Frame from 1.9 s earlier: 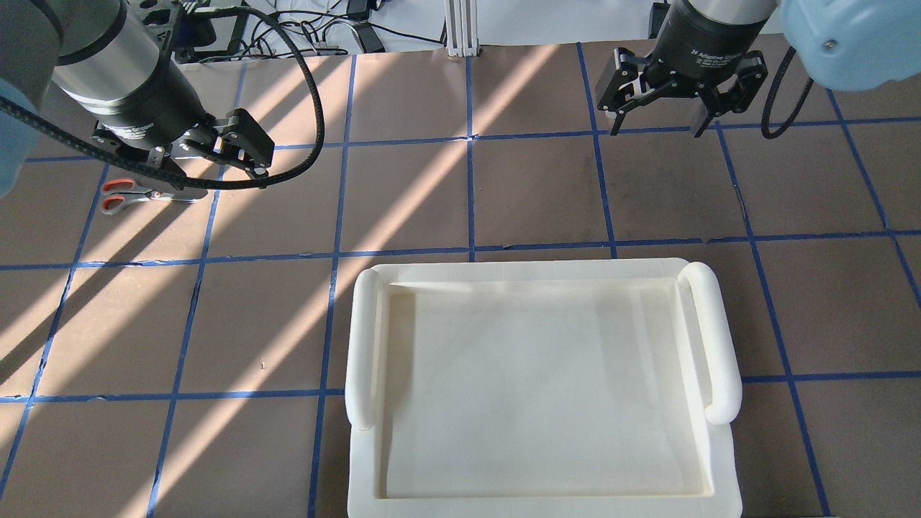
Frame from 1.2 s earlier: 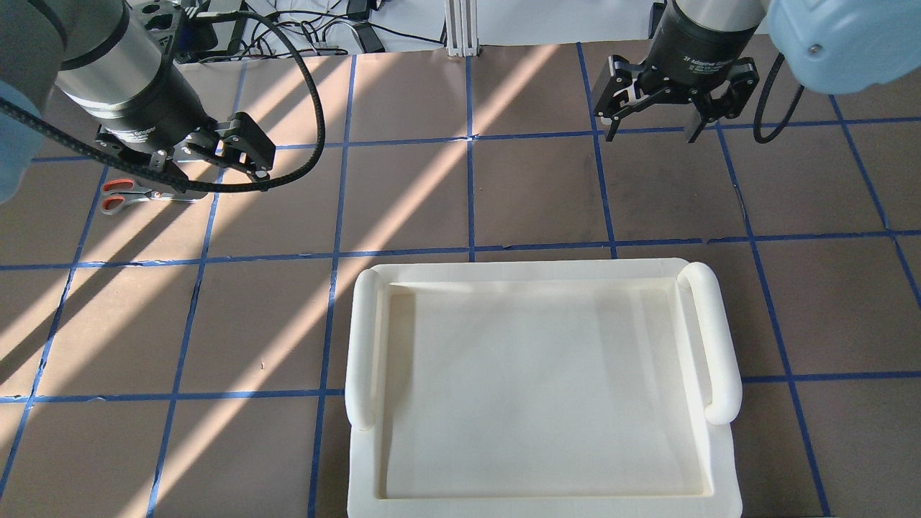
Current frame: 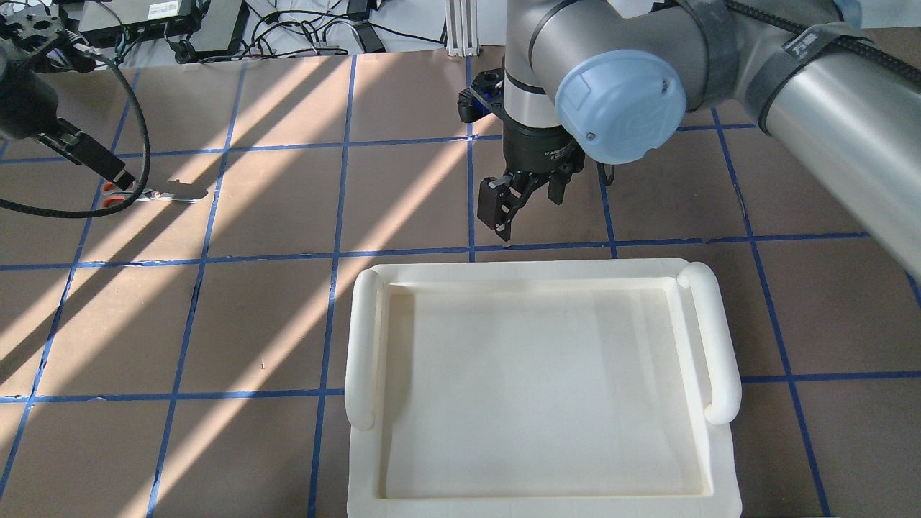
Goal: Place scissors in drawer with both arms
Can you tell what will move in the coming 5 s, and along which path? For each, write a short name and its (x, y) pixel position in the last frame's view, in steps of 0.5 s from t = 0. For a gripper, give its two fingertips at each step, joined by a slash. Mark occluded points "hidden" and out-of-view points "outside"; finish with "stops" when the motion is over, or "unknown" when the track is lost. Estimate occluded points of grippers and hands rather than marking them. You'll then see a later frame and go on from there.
wooden drawer with white handle: hidden hidden hidden hidden hidden hidden hidden hidden (512, 311) (511, 298) (511, 284)
robot's left gripper: (84, 157)/(131, 183) (84, 156)/(124, 187) (90, 154)/(122, 190) (89, 158)/(105, 200) (105, 160)/(108, 204) (125, 164)/(121, 207) (137, 167)/(129, 208) (147, 170)/(139, 210) (154, 174)/(147, 210) (153, 176)/(146, 211) (154, 181)/(147, 213)
robot's right gripper: (506, 235)/(555, 203) (520, 257)/(536, 211) (519, 261)/(515, 216) (519, 271)/(511, 229) (514, 283)/(507, 242) (512, 291)/(505, 251) (514, 297)/(507, 259) (515, 289)/(508, 261) (510, 268)/(504, 242) (505, 248)/(499, 223) (508, 232)/(503, 207)

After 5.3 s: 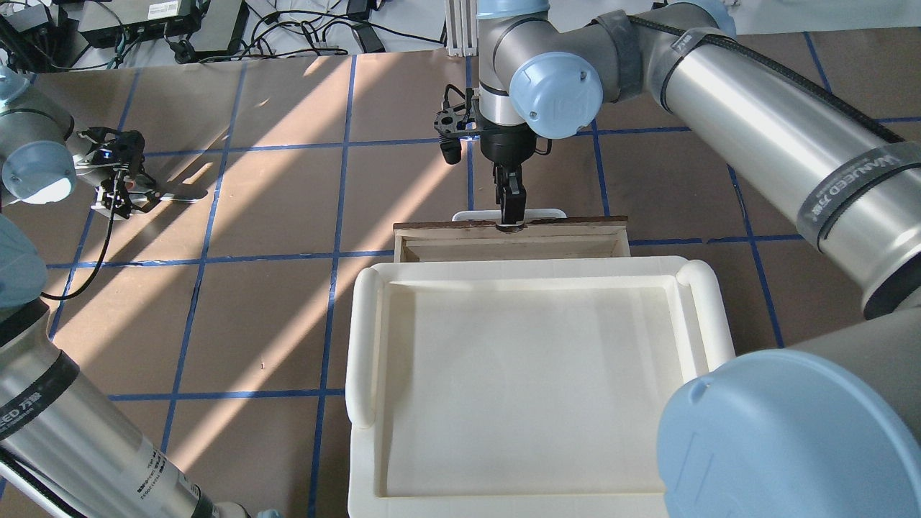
orange-handled scissors: (147, 194) (149, 190) (160, 172) (186, 154) (242, 155) (299, 158) (343, 176) (376, 199) (429, 221) (458, 233) (463, 239)
wooden drawer with white handle: (512, 279) (511, 266) (509, 256) (509, 247) stops
robot's left gripper: (153, 184)/(146, 212) (153, 184)/(149, 198) (170, 165)/(165, 179) (198, 149)/(192, 164) (246, 145)/(242, 160) (310, 150)/(307, 166) (358, 167)/(357, 183) (388, 190)/(387, 207) (447, 213)/(447, 231) (469, 225)/(468, 243) (474, 227)/(473, 245)
robot's right gripper: (509, 227)/(504, 203) (505, 215)/(500, 191) (502, 205)/(497, 182) (505, 198)/(500, 175) (504, 193)/(499, 171) (504, 191)/(499, 169) (504, 181)/(498, 147) (534, 143)/(532, 97) (562, 156)/(581, 105) (571, 184)/(617, 142) (587, 177)/(653, 153)

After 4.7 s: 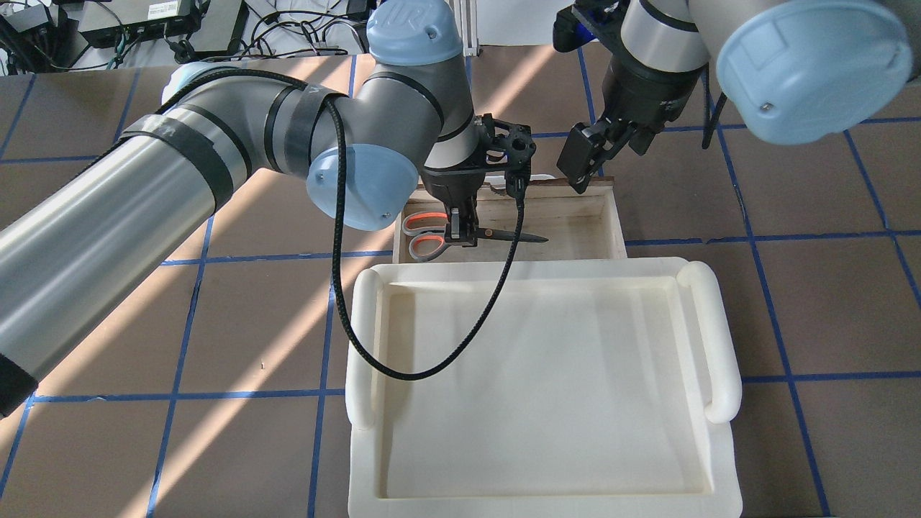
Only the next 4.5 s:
robot's left gripper: (473, 226)/(472, 244) (475, 224)/(473, 247) (451, 178)/(460, 228) (395, 145)/(434, 182) (316, 125)/(371, 148) (254, 138)/(313, 152) (201, 154)/(265, 164) (195, 168)/(265, 158) (185, 178)/(257, 167) (187, 185)/(260, 174)
robot's right gripper: (577, 186)/(632, 151) (589, 165)/(660, 149) (600, 156)/(674, 144) (598, 154)/(674, 148) (598, 155)/(674, 149) (606, 146)/(682, 141) (621, 133)/(699, 132) stops

